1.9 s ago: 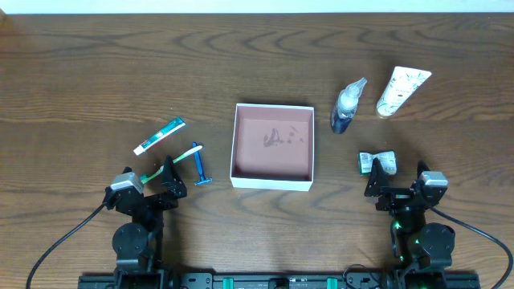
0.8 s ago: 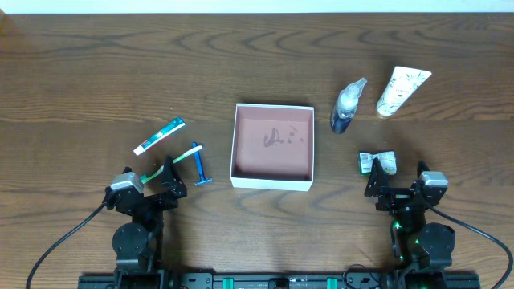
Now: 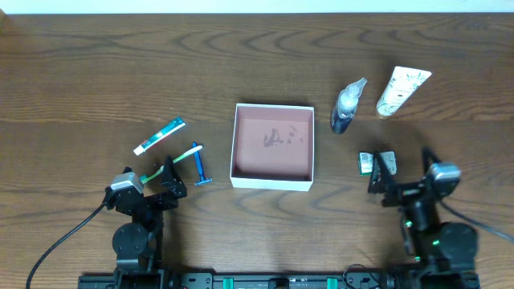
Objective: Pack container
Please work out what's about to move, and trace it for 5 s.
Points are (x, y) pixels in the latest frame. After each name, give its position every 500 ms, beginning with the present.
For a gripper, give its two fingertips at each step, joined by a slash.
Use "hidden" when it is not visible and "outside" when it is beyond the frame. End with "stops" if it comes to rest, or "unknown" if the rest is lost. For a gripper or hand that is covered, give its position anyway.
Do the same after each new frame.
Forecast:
white lotion tube: (401, 91) (401, 91) (401, 91) (401, 91) (401, 91) (401, 91) (398, 84) (392, 80) (419, 66) (399, 54) (314, 66)
robot's right gripper: (378, 150)/(423, 146) (386, 76)/(438, 68) (425, 56)/(471, 54) (421, 71)/(455, 80) (432, 58)/(469, 61) (406, 66)/(439, 59) (403, 70)/(420, 66) (402, 66)/(402, 66) (427, 63)/(427, 63) (439, 29)/(439, 29) (314, 51)/(314, 51)

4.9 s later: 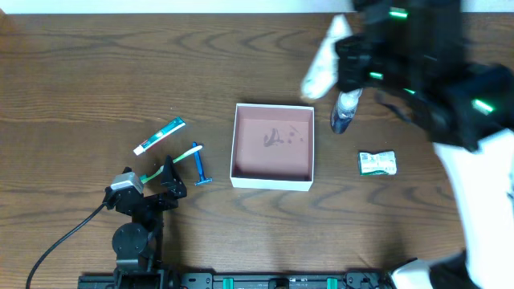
white lotion tube: (327, 59) (264, 95) (254, 105) (251, 107) (247, 108) (244, 110) stops
robot's right gripper: (335, 46)/(335, 46) (264, 76)/(264, 76) (249, 86)/(249, 86) (229, 96)/(229, 96) (241, 98)/(241, 98) (246, 91)/(246, 91) (242, 93)/(242, 93) (239, 93)/(245, 93) (235, 90)/(253, 89) (341, 55)/(382, 60) (375, 126)/(405, 141)

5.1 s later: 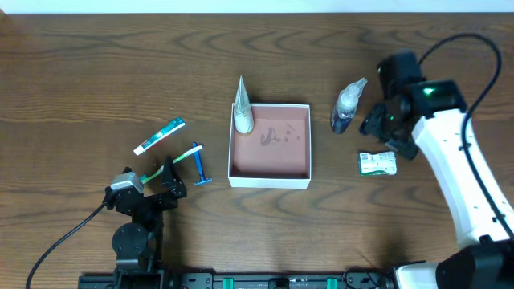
green and white soap packet: (377, 163) (377, 163) (377, 163) (376, 163) (374, 167) (366, 167) (339, 143) (299, 132) (260, 140) (251, 148) (250, 155)
robot's right gripper: (372, 133)/(399, 149) (367, 148)/(382, 173) (367, 149)/(380, 175) (372, 151)/(385, 175) (371, 166)/(380, 172) (363, 168)/(373, 171) (356, 142)/(364, 142) (296, 130)/(301, 130) (252, 143)/(257, 143) (249, 150)/(255, 150) (246, 150)/(253, 151)

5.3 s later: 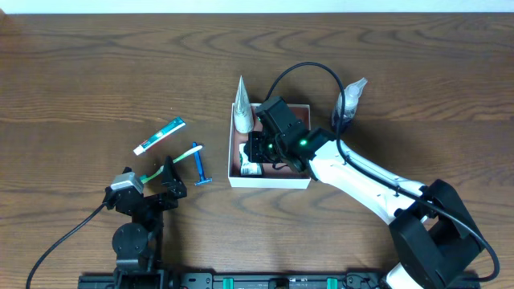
pump bottle with blue liquid: (346, 107) (346, 107) (346, 107) (346, 107) (346, 108) (346, 112) (340, 107) (303, 116) (278, 122) (271, 123) (272, 121)
robot's right gripper: (246, 150)/(252, 150) (281, 145)/(297, 146) (362, 83)/(386, 93) (346, 78)/(371, 86) (348, 87)/(356, 89) (350, 89)/(357, 90) (351, 90)/(358, 91) (299, 99)/(305, 101) (285, 97)/(291, 99) (277, 102)/(283, 104) (281, 100)/(287, 102)

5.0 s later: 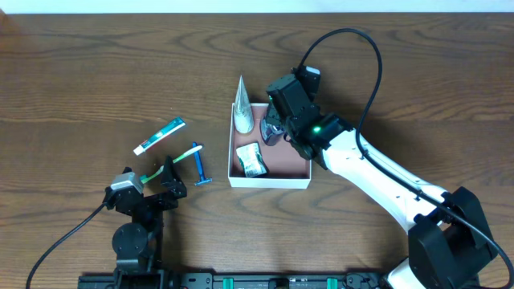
robot's left gripper: (130, 169)/(167, 158) (130, 169)/(167, 158) (130, 169)/(167, 158) (130, 169)/(167, 158) (130, 169)/(167, 158) (130, 169)/(167, 158) (134, 168)/(172, 159) (139, 158)/(179, 150) (151, 127)/(189, 131) (123, 130)/(161, 134) (131, 141)/(165, 144)
robot's right gripper: (281, 100)/(287, 102) (279, 98)/(286, 100) (276, 97)/(283, 100) (266, 94)/(287, 100) (257, 80)/(294, 90) (399, 54)/(435, 84) (427, 105)/(462, 139) (426, 110)/(462, 143) stops

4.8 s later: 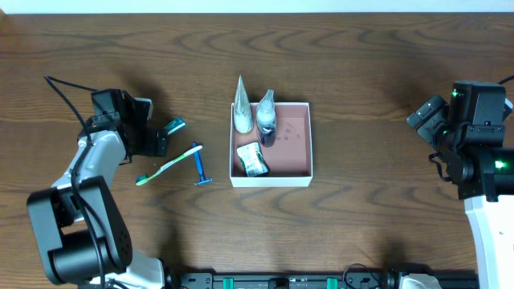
small teal toothpaste tube: (160, 136) (161, 135) (160, 137) (164, 116) (197, 104) (264, 113) (295, 128) (293, 132) hidden hidden hidden
robot's left gripper: (128, 139)/(163, 142) (142, 143)/(168, 145) (156, 146)/(164, 145) (162, 143)/(164, 142) (182, 103)/(184, 103) (269, 134)/(270, 135) (293, 141)/(293, 142) (284, 145)/(285, 145) (278, 151)/(283, 151) (282, 145)/(287, 145) (271, 135)/(283, 137)

